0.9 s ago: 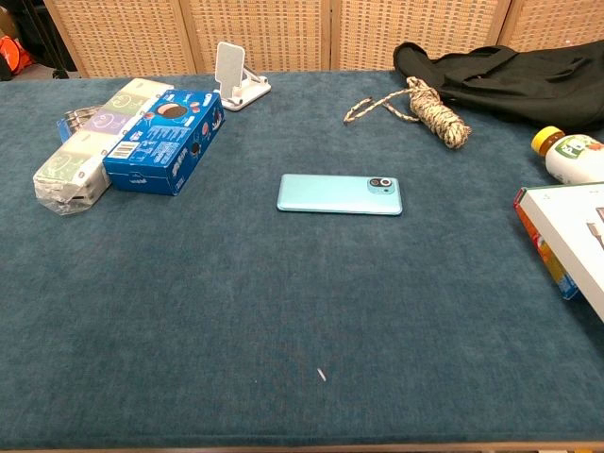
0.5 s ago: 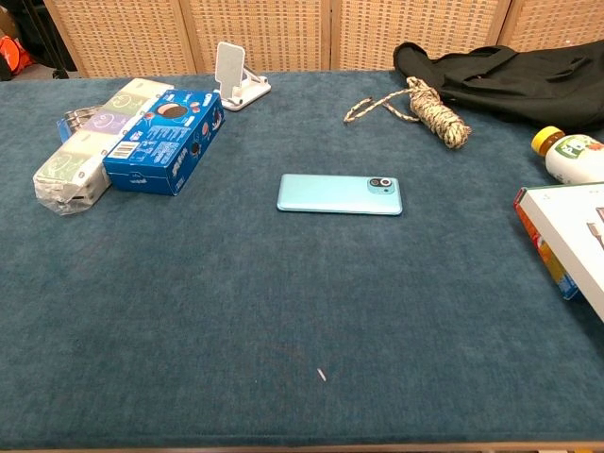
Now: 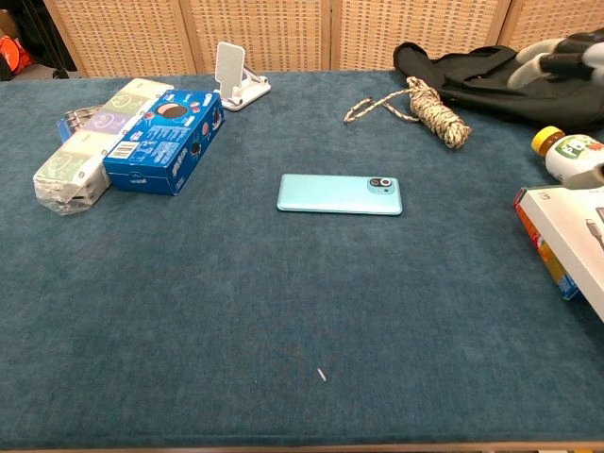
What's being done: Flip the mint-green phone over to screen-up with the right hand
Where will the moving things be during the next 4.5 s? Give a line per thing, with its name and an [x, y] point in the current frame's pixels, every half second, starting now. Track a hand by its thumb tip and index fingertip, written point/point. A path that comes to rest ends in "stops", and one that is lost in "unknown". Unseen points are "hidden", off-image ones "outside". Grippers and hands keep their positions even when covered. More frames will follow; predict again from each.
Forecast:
mint-green phone: [340, 194] [340, 194] [340, 194] [340, 194] [340, 194] [339, 184] [337, 160] [338, 148] [337, 155] [337, 155]
right robot hand: [565, 183]/[511, 86] [418, 221]/[379, 150] [362, 207]/[334, 162] [355, 221]/[327, 172] [351, 219]/[325, 173] [352, 202]/[334, 177] [357, 147]/[346, 140] [376, 124]/[366, 101] [397, 121]/[370, 40] [493, 124]/[458, 18]

